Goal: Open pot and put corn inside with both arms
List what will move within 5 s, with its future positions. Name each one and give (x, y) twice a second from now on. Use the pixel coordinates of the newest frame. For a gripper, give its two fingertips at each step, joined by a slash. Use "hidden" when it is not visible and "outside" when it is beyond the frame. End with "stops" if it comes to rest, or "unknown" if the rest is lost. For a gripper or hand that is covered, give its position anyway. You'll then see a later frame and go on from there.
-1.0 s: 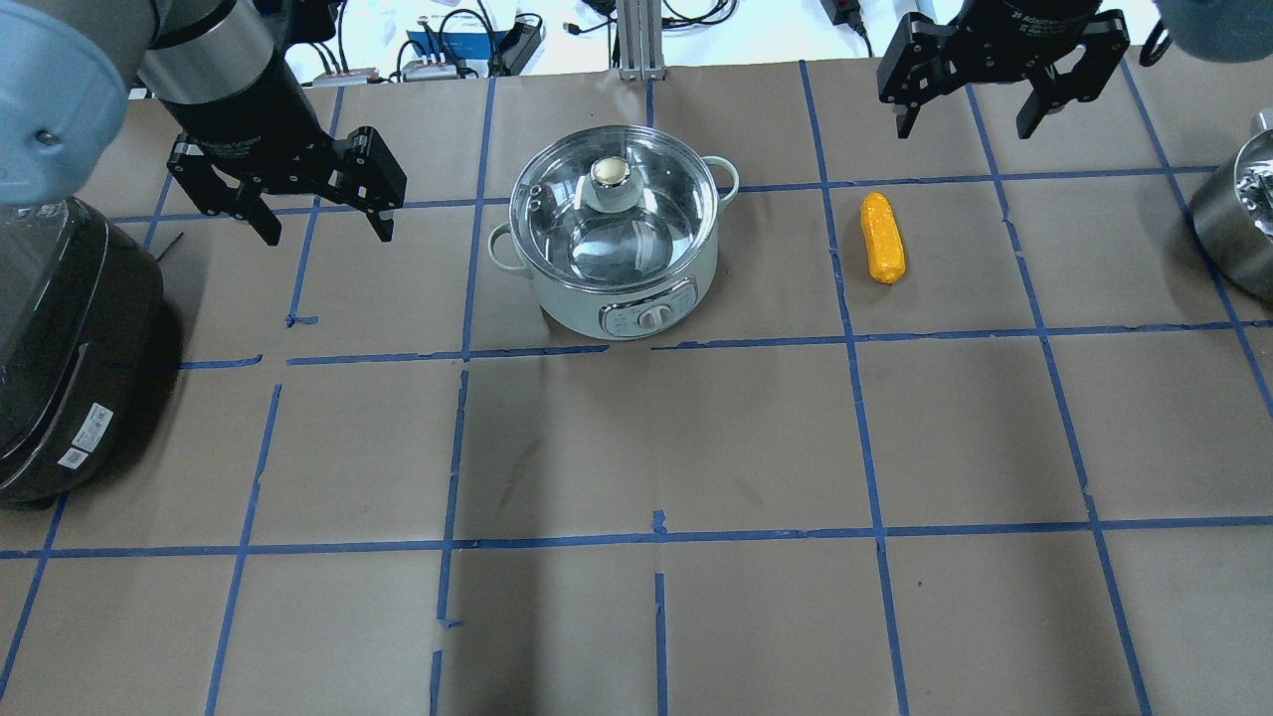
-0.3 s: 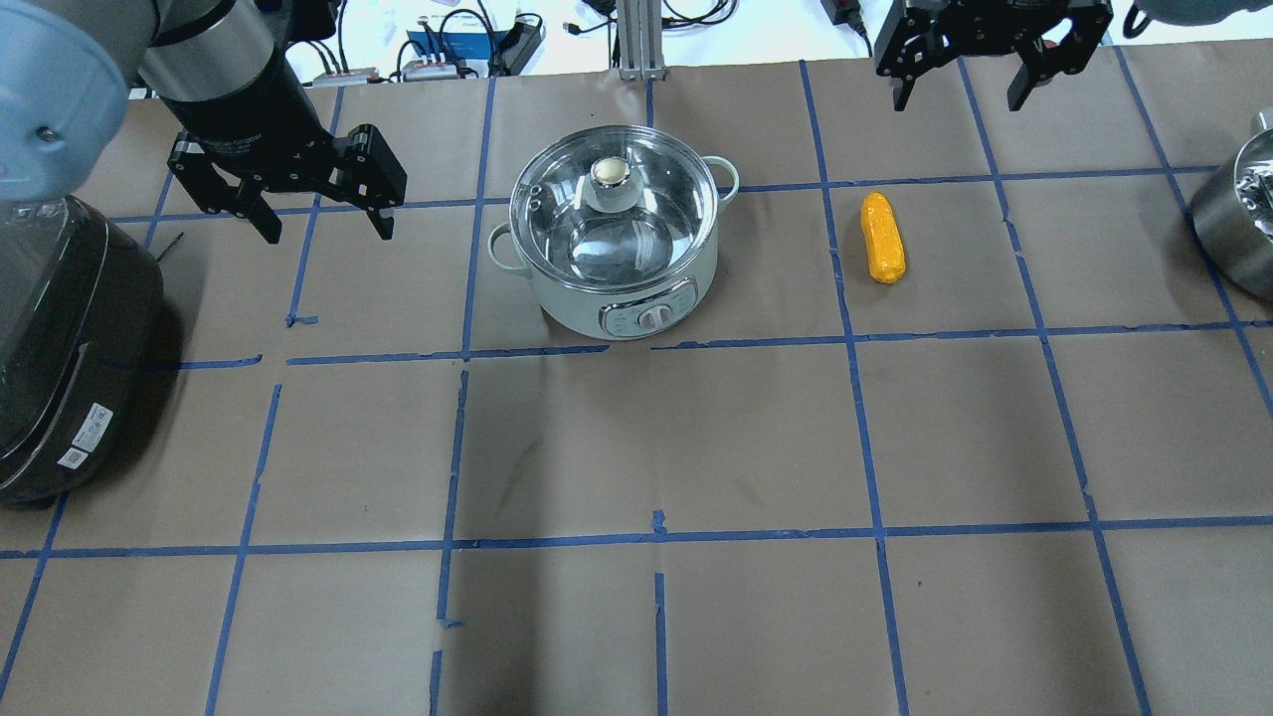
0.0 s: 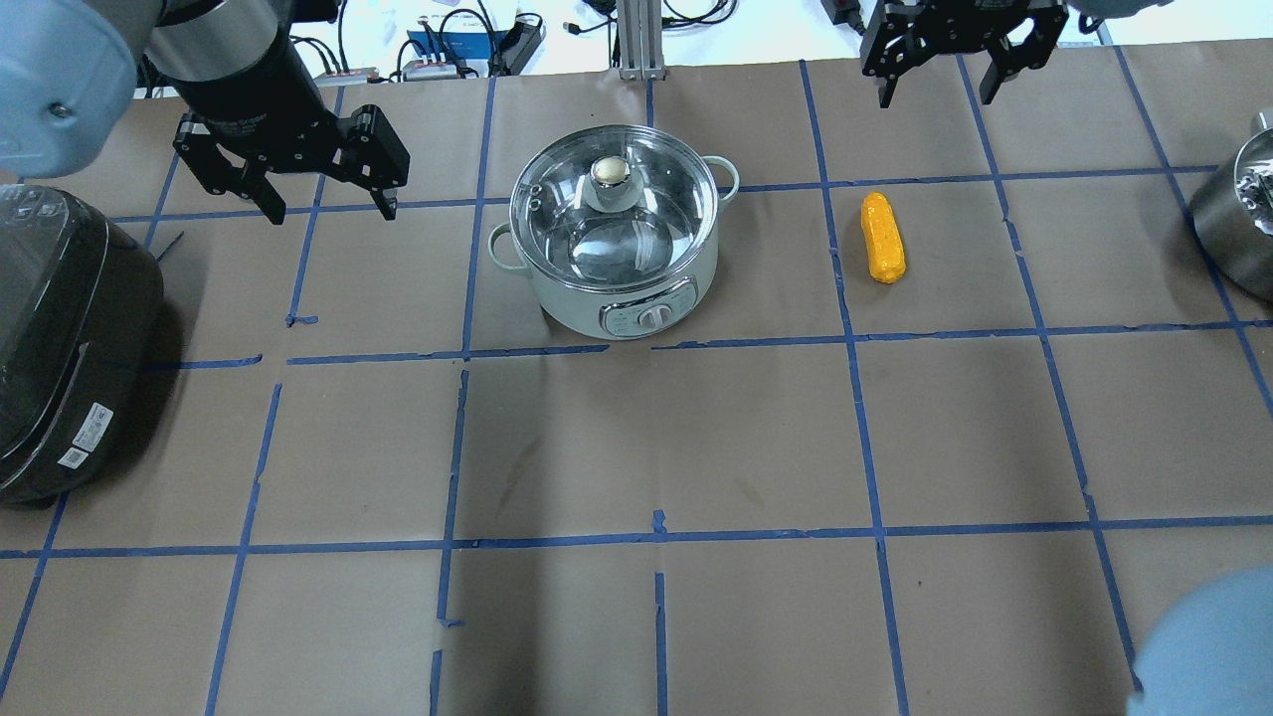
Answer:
glass pot lid: (613, 205) (613, 205) (613, 205) (611, 206) (609, 207) (524, 172) (434, 149) (355, 197) (355, 237) (387, 263) (389, 265)
yellow corn cob: (881, 237) (881, 237) (881, 237) (881, 237) (881, 237) (883, 197) (858, 162) (696, 166) (624, 191) (619, 218) (619, 222)
robot's left gripper: (290, 216)/(391, 211) (403, 146)/(496, 146) (541, 165)/(619, 163) (562, 179)/(636, 176) (575, 177)/(630, 174) (562, 144)/(605, 142) (388, 108)/(434, 107) (299, 162)/(340, 161) (330, 210)/(366, 209) (362, 238)/(398, 235) (328, 217)/(396, 210)
robot's right gripper: (885, 104)/(976, 102) (844, 172)/(912, 170) (860, 222)/(918, 224) (857, 241)/(912, 243) (859, 243)/(910, 245) (874, 228)/(902, 229) (844, 145)/(876, 145) (674, 144)/(707, 143) (607, 193)/(636, 190) (606, 219)/(634, 215) (592, 211)/(647, 204)

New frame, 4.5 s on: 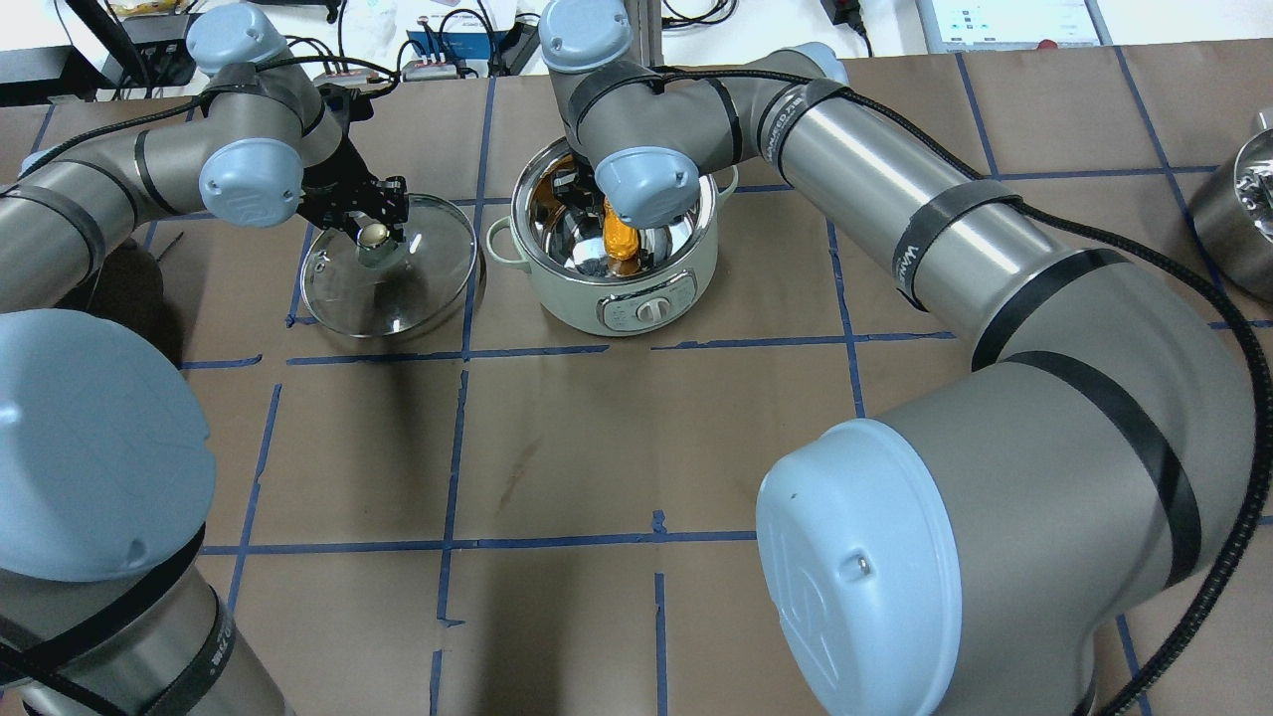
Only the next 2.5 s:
robot's left gripper: (362, 238)/(399, 235) (326, 215)/(394, 208) (291, 200)/(379, 197) (292, 209)/(388, 211) (289, 217)/(386, 219) (282, 216)/(380, 218)
robot's right gripper: (606, 219)/(634, 216) (591, 209)/(648, 202) (644, 140)/(719, 133) (828, 191)/(913, 193) (861, 239)/(951, 244) (855, 232)/(959, 233)

